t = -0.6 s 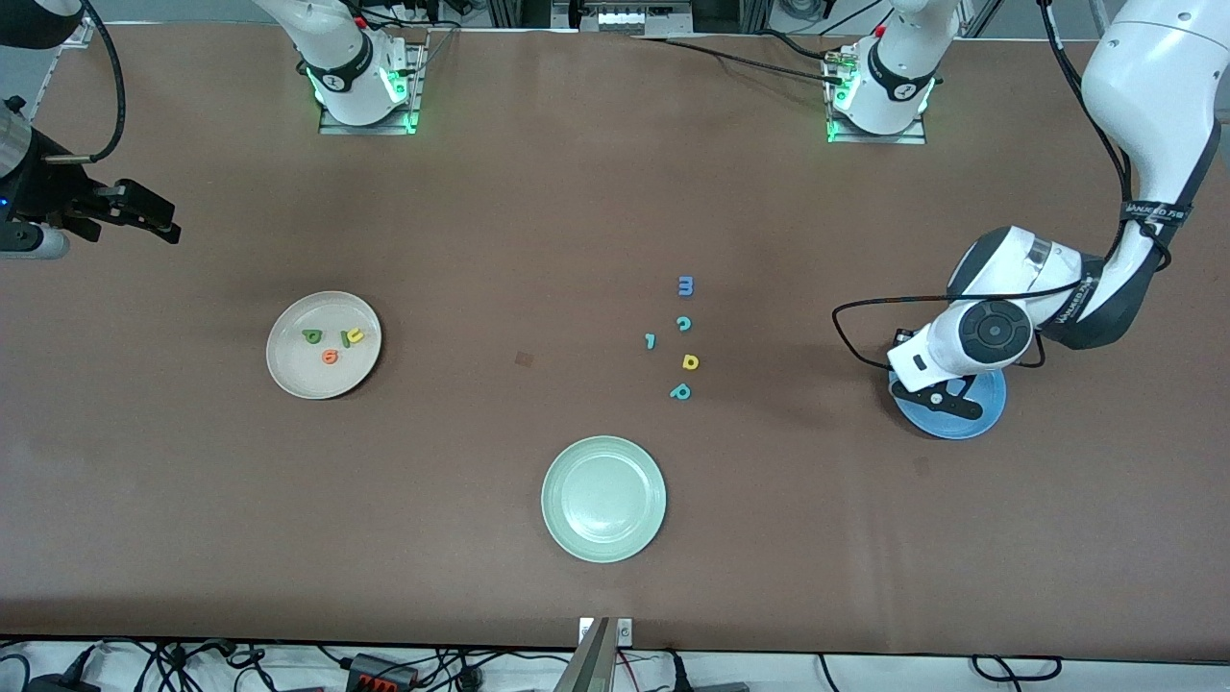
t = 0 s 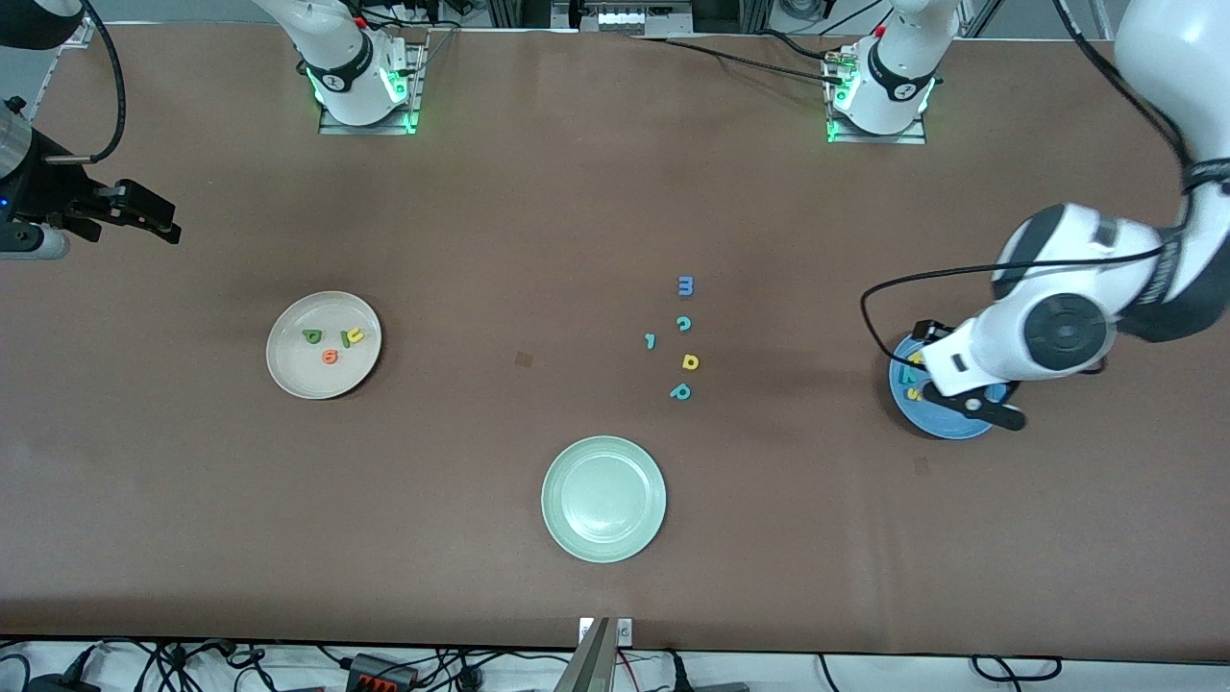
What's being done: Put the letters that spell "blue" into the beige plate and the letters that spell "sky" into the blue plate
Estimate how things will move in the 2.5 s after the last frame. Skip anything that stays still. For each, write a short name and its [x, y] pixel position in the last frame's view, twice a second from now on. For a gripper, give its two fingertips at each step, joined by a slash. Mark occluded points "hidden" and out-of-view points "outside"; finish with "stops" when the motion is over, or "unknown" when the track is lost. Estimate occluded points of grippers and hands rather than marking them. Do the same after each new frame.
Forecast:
robot's left gripper: [931, 340]/[991, 359] [988, 337]/[1057, 350] [1022, 304]/[1099, 310] [1004, 282]/[1079, 283] [1003, 265]/[1078, 265] [999, 258]/[1074, 259]

